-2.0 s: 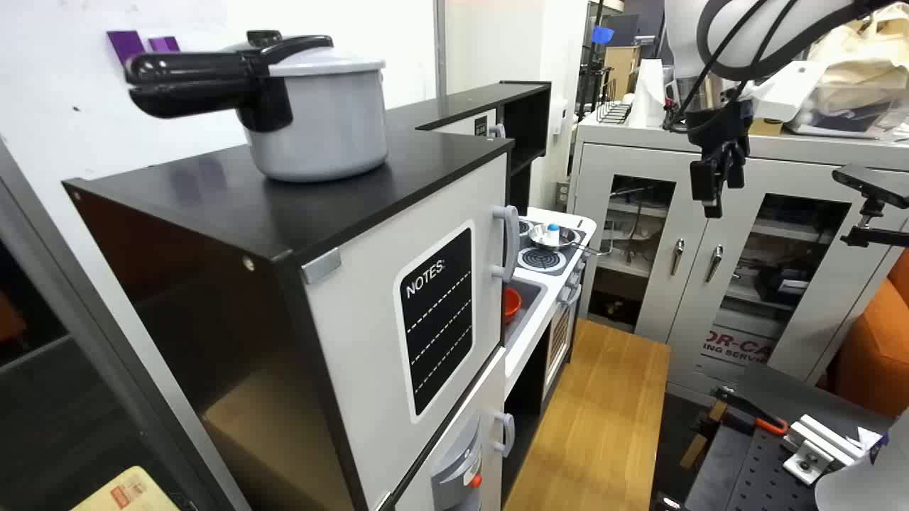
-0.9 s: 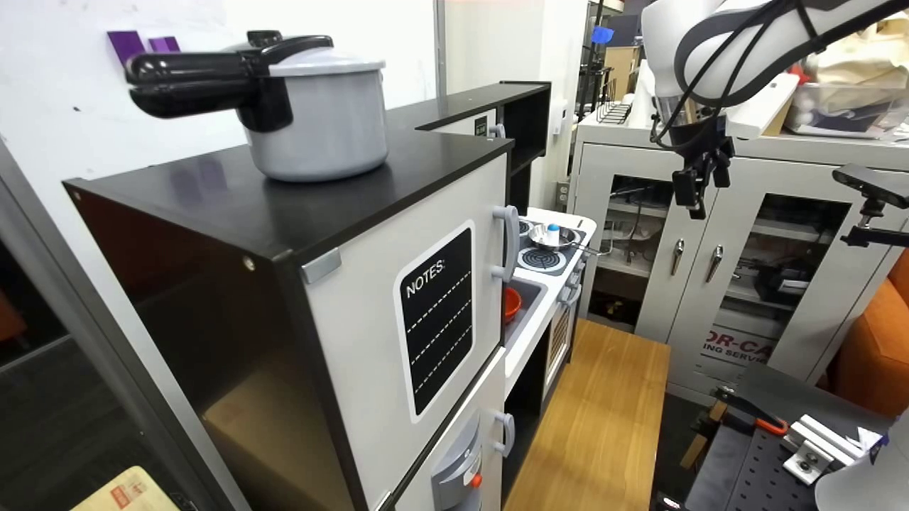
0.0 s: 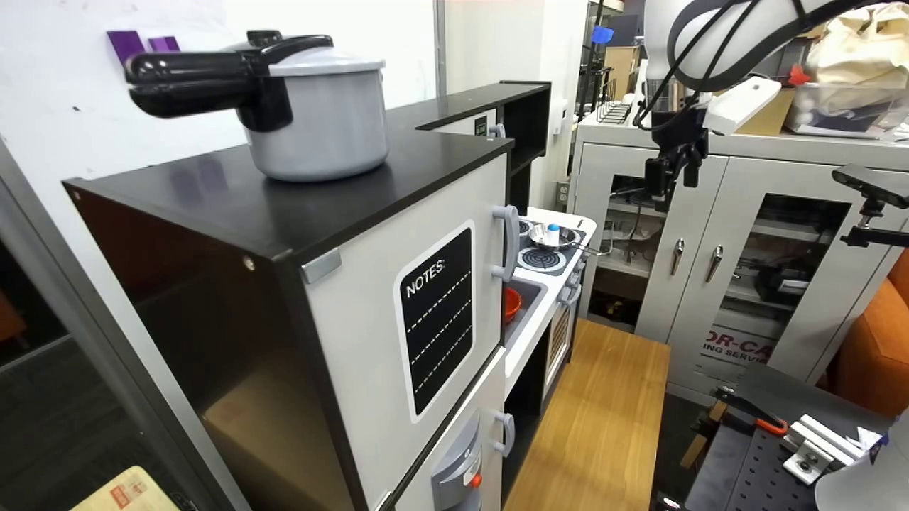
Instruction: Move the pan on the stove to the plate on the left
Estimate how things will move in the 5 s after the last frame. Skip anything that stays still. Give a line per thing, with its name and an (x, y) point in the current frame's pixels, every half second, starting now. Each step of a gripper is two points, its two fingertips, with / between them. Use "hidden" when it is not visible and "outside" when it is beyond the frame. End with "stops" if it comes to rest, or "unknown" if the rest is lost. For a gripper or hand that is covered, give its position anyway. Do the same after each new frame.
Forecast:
gripper: (689, 185)/(664, 209) (655, 195)/(632, 217) (651, 196)/(629, 218) (651, 211)/(622, 224) (638, 207)/(609, 218) (624, 213)/(596, 226) (624, 212)/(596, 225) (624, 213)/(596, 226) (610, 210)/(584, 225) (598, 216)/(573, 231) (600, 224)/(576, 239)

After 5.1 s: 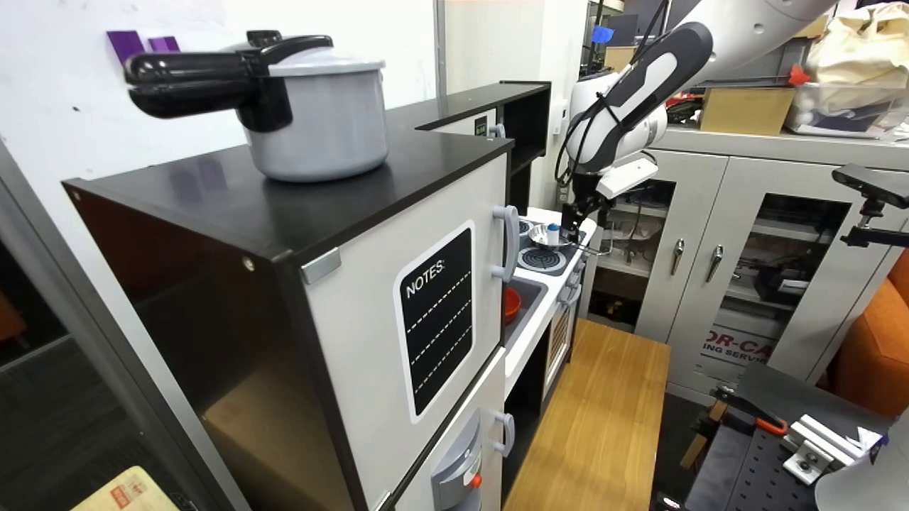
small silver pan: (557, 238) (557, 238) (557, 238) (557, 238) (557, 238) (557, 238) (560, 236) (560, 236) (555, 229) (546, 221) (532, 215)
white shaker with blue cap: (552, 234) (552, 234) (552, 234) (552, 234) (552, 234) (553, 234) (554, 231) (554, 231) (549, 225) (544, 218) (529, 211)
gripper: (601, 225)/(576, 240) (601, 232)/(576, 247) (598, 239)/(574, 253) (601, 239)/(577, 253) (601, 239)/(577, 253) (597, 244)/(579, 254) (591, 249)/(585, 253) (592, 249)/(586, 253) (587, 242)/(580, 246) (581, 236)/(575, 240) (567, 226)/(561, 230)

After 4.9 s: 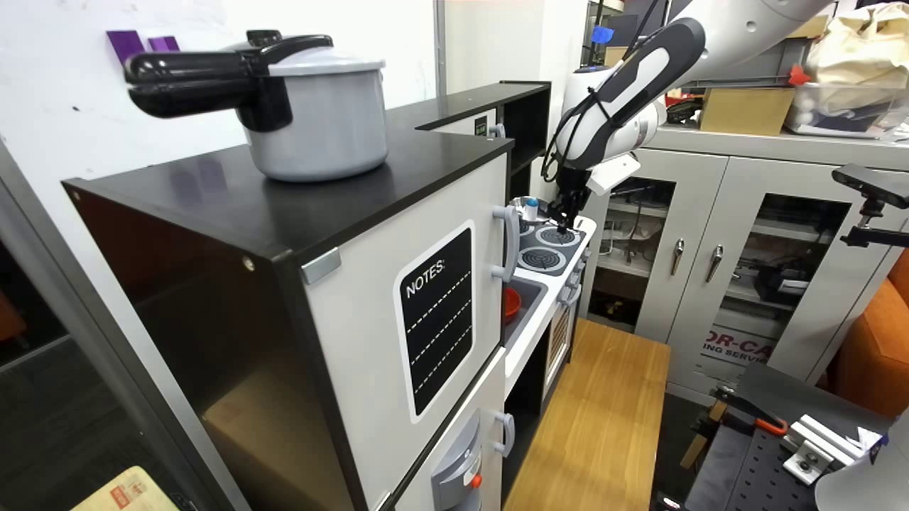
small silver pan: (533, 214) (529, 217) (527, 219) (527, 220) (528, 229) (538, 238) (543, 248) (547, 254) stops
white shaker with blue cap: (530, 210) (524, 214) (523, 217) (523, 219) (526, 227) (537, 239) (543, 250) (548, 255) (551, 256) (543, 256) (537, 257)
gripper: (568, 227)/(563, 231) (566, 229)/(562, 234) (565, 228)/(563, 234) (566, 227)/(565, 233) (566, 233)/(566, 241) (578, 236)/(580, 243) (577, 249)/(580, 256) (586, 248)/(589, 256) (588, 247)/(593, 257) (585, 238)/(595, 262) (586, 228)/(592, 255)

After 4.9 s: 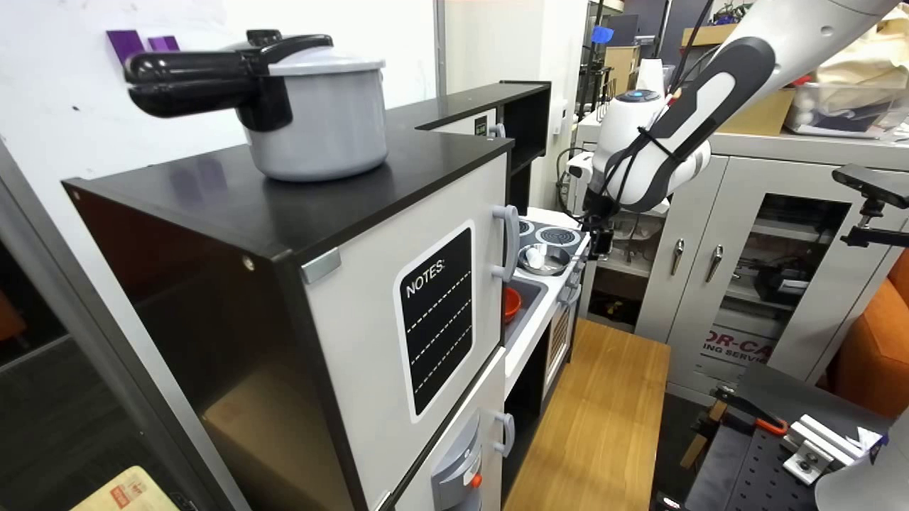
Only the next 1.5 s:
gripper: (585, 230)/(593, 257) (591, 229)/(594, 255) (641, 237)/(636, 259) (653, 237)/(646, 259)

